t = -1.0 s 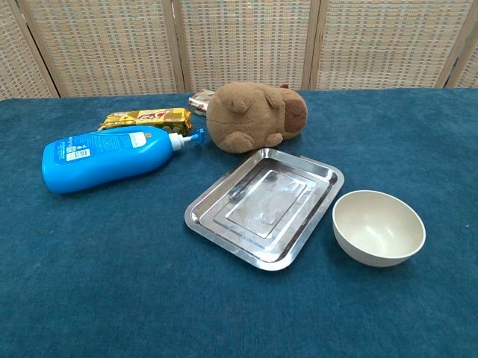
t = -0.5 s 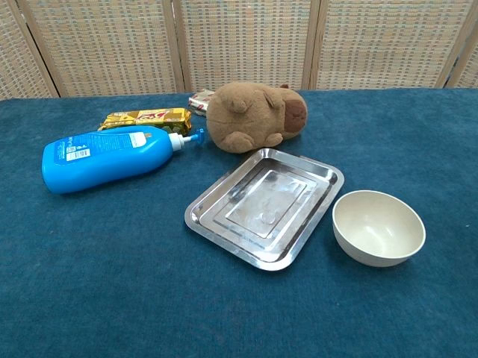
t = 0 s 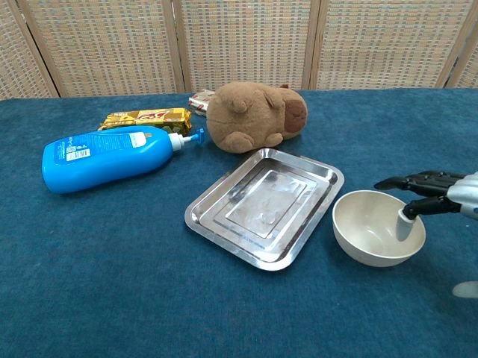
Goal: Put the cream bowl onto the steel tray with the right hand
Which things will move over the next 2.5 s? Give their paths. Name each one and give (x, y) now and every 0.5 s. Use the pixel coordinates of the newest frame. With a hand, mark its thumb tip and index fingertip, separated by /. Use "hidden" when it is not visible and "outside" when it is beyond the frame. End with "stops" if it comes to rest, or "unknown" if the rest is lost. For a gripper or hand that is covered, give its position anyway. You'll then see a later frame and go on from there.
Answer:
cream bowl: (379, 227) (379, 227) (320, 188) (261, 180) (279, 176) (273, 180)
five-fingered robot hand: (454, 291)/(401, 239) (404, 264)/(403, 254) (343, 221)/(343, 212) (284, 207)/(283, 198) (291, 199)/(250, 164) (371, 183)/(311, 110)

